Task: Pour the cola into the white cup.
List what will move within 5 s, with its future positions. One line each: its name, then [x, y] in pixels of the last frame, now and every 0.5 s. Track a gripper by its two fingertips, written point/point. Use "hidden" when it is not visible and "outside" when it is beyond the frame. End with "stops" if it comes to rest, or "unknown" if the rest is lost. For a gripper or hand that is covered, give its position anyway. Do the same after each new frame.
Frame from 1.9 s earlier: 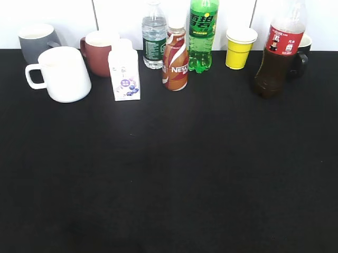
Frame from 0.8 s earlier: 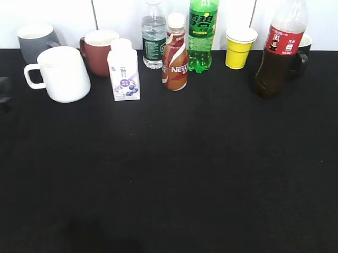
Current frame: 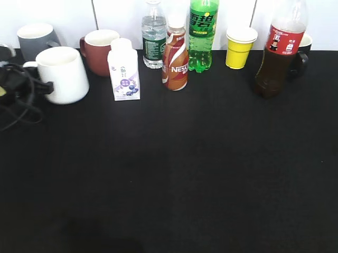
white mug: [60, 75] [24, 90] [26, 92] [28, 93] [29, 94] [37, 99] [76, 118] [94, 136] [96, 147] stops
cola bottle with red label: [280, 49] [280, 49] [280, 49] [281, 48] [281, 46] [278, 30] [195, 34] [168, 56] [161, 68] [161, 67] [161, 65]
robot's left gripper: [35, 69]/[39, 70] outside outside outside outside [3, 79]/[6, 80] [62, 92]/[65, 94] [82, 100]/[85, 102] [86, 108]/[88, 110] stops
robot's right gripper: outside outside outside [273, 67]/[305, 67] [258, 54]/[283, 54] [262, 47]/[280, 45] [175, 55]/[192, 40] [175, 67]/[183, 43] [177, 56]/[180, 32] [180, 50]/[182, 27] [182, 46]/[184, 23]

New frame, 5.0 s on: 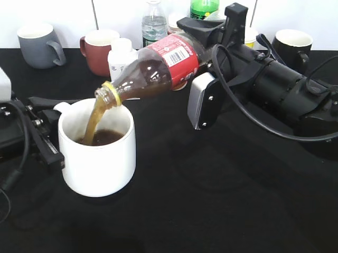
white mug: [96, 147] [96, 144] [89, 124] [66, 94] [61, 77] [66, 76] stops
cola bottle with red label: [161, 65] [161, 62] [170, 48] [198, 33] [217, 23] [284, 22] [278, 40] [271, 47] stops
robot's left gripper: [86, 108]/[89, 110] [86, 108]/[89, 110] [79, 89]/[81, 91] [22, 89]/[26, 90] [41, 68]/[45, 68] [13, 73]/[28, 75] outside/[14, 60] outside/[10, 77] outside outside outside
robot's right gripper: [182, 46]/[184, 23] [182, 46]/[184, 22] [175, 47]/[189, 25] [178, 36]/[195, 32] [188, 33]/[206, 29] [262, 25]/[281, 25] [255, 55]/[271, 54] [260, 68]/[291, 66] outside outside outside

